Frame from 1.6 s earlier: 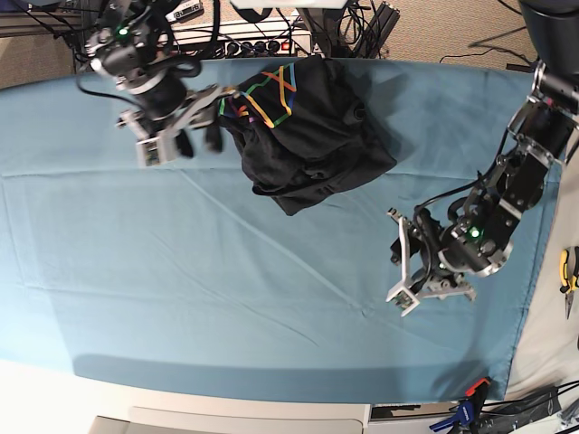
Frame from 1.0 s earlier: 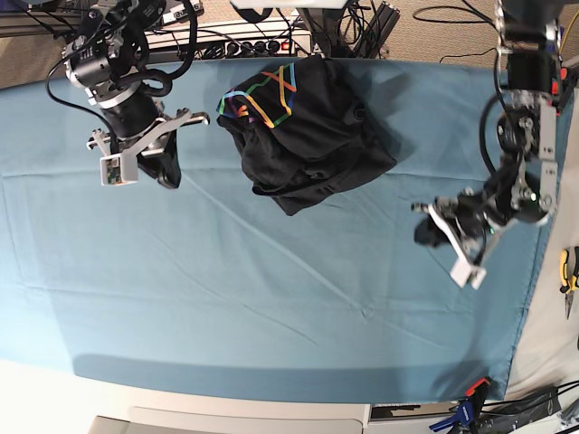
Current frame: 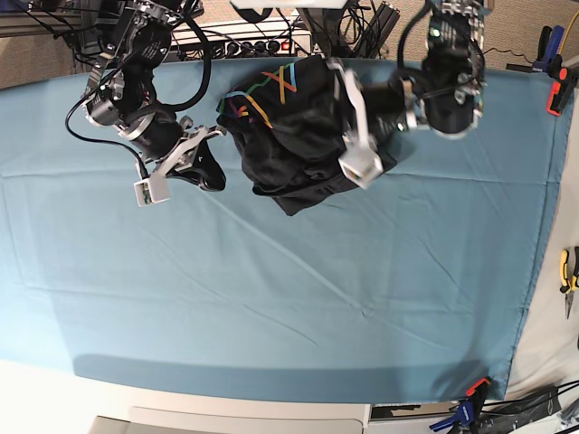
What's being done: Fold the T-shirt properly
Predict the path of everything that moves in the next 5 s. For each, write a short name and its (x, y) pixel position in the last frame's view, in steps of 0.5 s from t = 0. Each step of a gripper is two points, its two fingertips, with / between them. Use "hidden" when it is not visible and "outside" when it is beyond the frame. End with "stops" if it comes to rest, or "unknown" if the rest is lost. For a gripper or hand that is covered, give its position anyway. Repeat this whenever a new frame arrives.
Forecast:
robot's left gripper: (285, 133)/(283, 128) (305, 106)/(301, 103) (316, 102)/(311, 99) (325, 86)/(321, 84) stops
robot's right gripper: (226, 177)/(226, 177) (312, 148)/(312, 148) (301, 166)/(301, 166) (300, 206)/(299, 206) (333, 199)/(333, 199) (317, 85)/(317, 85) (258, 67)/(258, 67) (271, 99)/(271, 99) (265, 123)/(264, 123) (222, 148)/(221, 148) (250, 137)/(249, 137)

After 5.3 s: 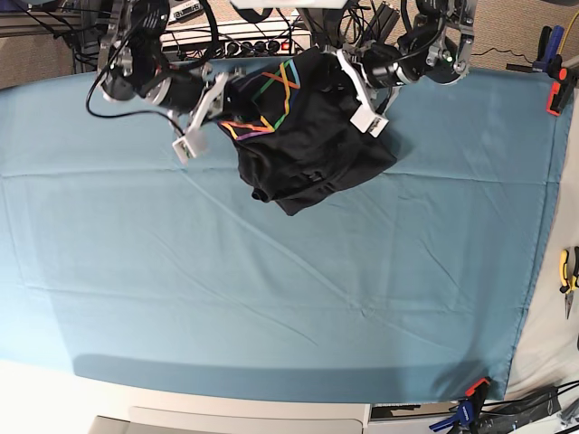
black T-shirt with colorful line print: (308, 133) (308, 134) (308, 134) (308, 135) (312, 135) (317, 133) (326, 131) (336, 130) stops
robot's left gripper: (327, 86)/(323, 85) (329, 98)/(324, 96) (314, 120)/(309, 117) (321, 144)/(317, 142) (365, 200)/(360, 198) (371, 201)/(366, 199) (418, 225)/(414, 224) (417, 223)/(413, 221) (416, 214)/(411, 212) (458, 160)/(453, 159) (485, 46)/(480, 45)
robot's right gripper: (258, 108)/(257, 108) (246, 103)/(246, 103) (250, 103)/(249, 103) (251, 103)/(251, 103) (252, 102)/(251, 102) (290, 85)/(289, 85) (299, 82)/(299, 82) (324, 82)/(324, 82) (335, 91)/(325, 104) (158, 108)/(142, 116) (60, 50)/(44, 54)

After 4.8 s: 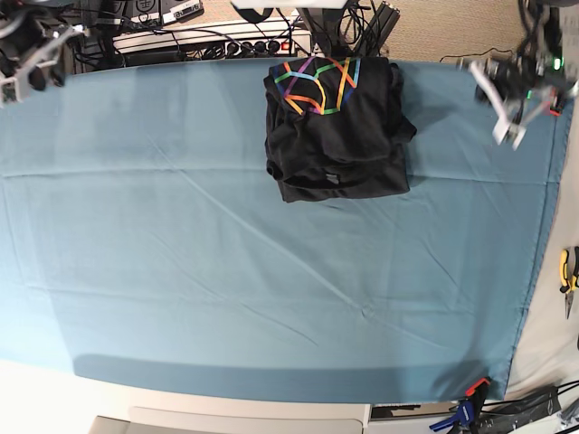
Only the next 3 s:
robot's left gripper: (486, 105)/(481, 104) outside outside (393, 4)/(389, 2) (393, 6)/(390, 4) (378, 18)/(373, 17) (378, 18)/(374, 17)
robot's right gripper: (68, 75)/(52, 79) (79, 23)/(65, 25) (148, 7)/(140, 3) (212, 25)/(201, 26) (230, 21)/(218, 22) stops

